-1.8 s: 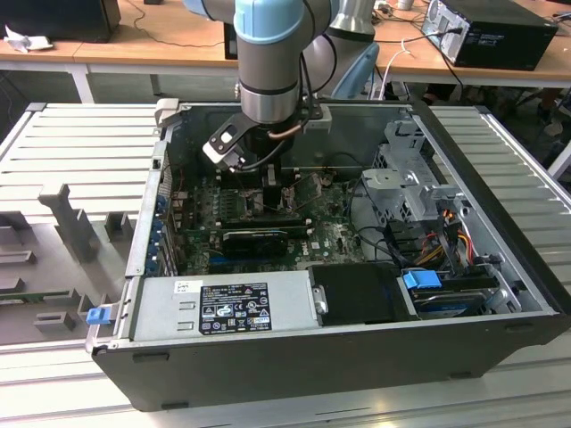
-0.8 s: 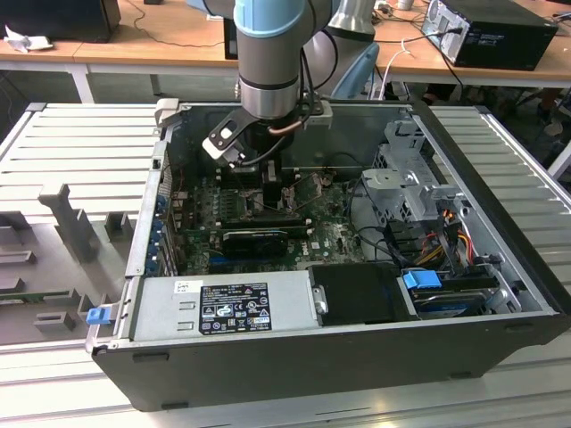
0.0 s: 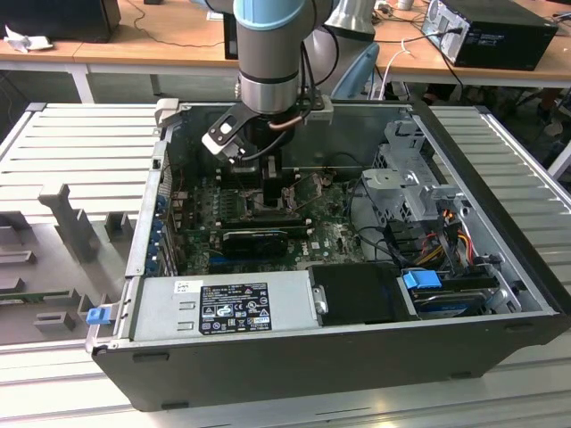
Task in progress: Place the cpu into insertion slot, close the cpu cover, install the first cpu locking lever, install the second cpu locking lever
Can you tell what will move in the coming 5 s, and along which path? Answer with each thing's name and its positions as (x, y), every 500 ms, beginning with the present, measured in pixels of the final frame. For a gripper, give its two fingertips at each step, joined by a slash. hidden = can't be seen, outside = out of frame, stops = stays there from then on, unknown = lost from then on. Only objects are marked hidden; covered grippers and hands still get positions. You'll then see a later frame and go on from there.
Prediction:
gripper: (269, 215)/(267, 194) (269, 213)/(267, 191) (269, 211)/(267, 189) (270, 203)/(267, 182) (270, 198)/(268, 176) (270, 194)/(268, 172) (271, 190)/(268, 168) (271, 186)/(268, 164) (271, 182)/(268, 160) (272, 174)/(269, 153) (276, 172)/(273, 151)

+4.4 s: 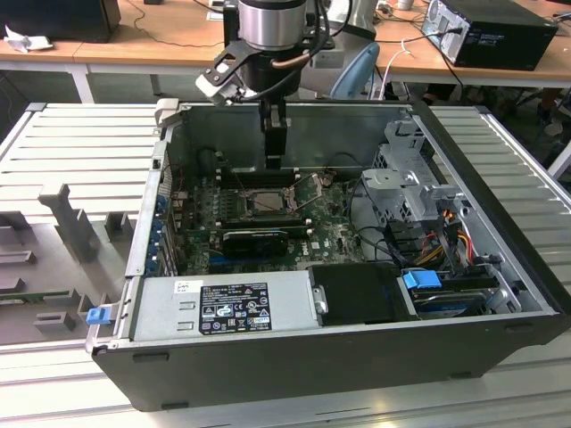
gripper: (272, 176)/(269, 154) (275, 172)/(272, 151) (281, 172)/(278, 151) (282, 171)/(279, 149) (283, 163)/(279, 141) (283, 157)/(280, 136) (285, 157)/(282, 135) (290, 157)/(286, 135) (297, 156)/(293, 135) (305, 157)/(301, 136) (308, 162)/(303, 141)

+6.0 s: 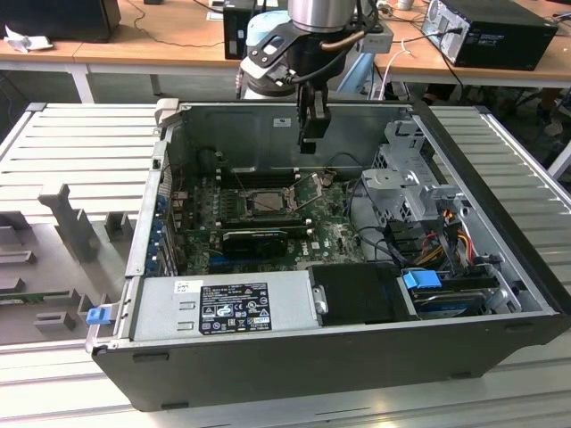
gripper: (307, 163)/(304, 153) (306, 161)/(306, 161) (305, 162)/(305, 162) (290, 163)/(290, 163) (282, 164)/(282, 164) (275, 166)/(275, 166) (270, 169)/(270, 168) (266, 172)/(266, 171) (269, 174)/(269, 174) (283, 174)/(283, 174) (291, 176)/(291, 176)

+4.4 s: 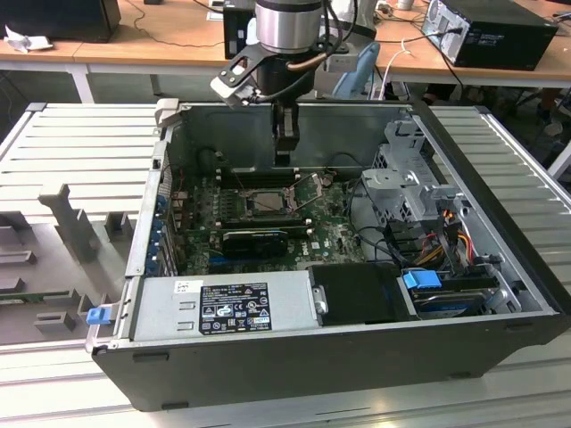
gripper: (281, 174)/(281, 174) (290, 176)/(290, 176) (305, 179)/(305, 178) (320, 184)/(320, 183) (325, 188)/(325, 188) (327, 189)/(326, 189) (333, 190)/(333, 190) (329, 192)/(329, 192) (324, 192)/(324, 192) (321, 192)/(321, 192) (319, 192)/(319, 192)

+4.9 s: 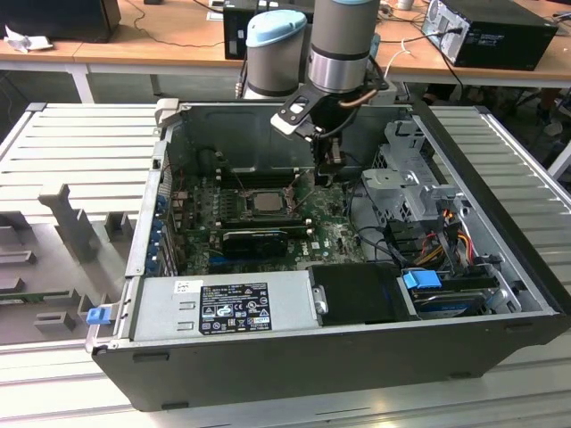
metal CPU cover: (302, 189) (300, 188) (298, 187) (297, 187) (296, 186) (295, 186) (294, 186) (293, 185) stops
gripper: (319, 192)/(319, 192) (315, 192)/(315, 192) (313, 192)/(313, 192) (312, 192)/(312, 192) (310, 193)/(310, 192) (308, 193)/(308, 192) (306, 193)/(306, 192) (304, 193)/(304, 192) (302, 193)/(302, 192) (299, 193)/(299, 192) (297, 193)/(297, 193)

